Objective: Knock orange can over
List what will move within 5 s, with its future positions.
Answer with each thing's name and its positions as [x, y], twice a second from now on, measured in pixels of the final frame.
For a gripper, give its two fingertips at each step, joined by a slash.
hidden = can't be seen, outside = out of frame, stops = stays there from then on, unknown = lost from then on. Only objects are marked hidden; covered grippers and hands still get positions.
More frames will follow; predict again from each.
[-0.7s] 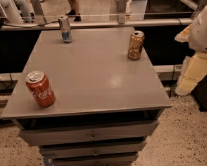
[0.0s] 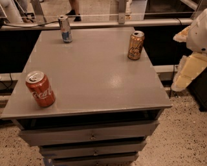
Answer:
orange can: [136, 45] [136, 45] [136, 45] [136, 45] [136, 45] [131, 43] [125, 40] [119, 36] [116, 43] [119, 58] [127, 69]
robot gripper: [174, 89]/[174, 39] [162, 78]/[170, 39] [148, 69]/[162, 41] [134, 61]/[151, 42] [123, 52]/[138, 39] [120, 48]/[131, 37] [117, 45]/[124, 34] [112, 41]/[116, 32] [113, 51]/[111, 39] [119, 68]/[114, 53] [129, 79]/[120, 64]

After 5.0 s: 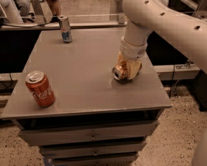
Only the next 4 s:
orange can: [127, 69] [127, 70] [127, 71] [127, 71] [127, 71] [127, 71] [125, 70] [121, 67] [116, 64]
robot gripper: [129, 79]/[120, 64] [130, 80]/[120, 65] [131, 82]/[119, 65] [135, 82]/[118, 64] [140, 82]/[118, 61] [146, 82]/[117, 57] [152, 77]/[128, 48] [159, 70]/[145, 39] [168, 65]/[162, 33]

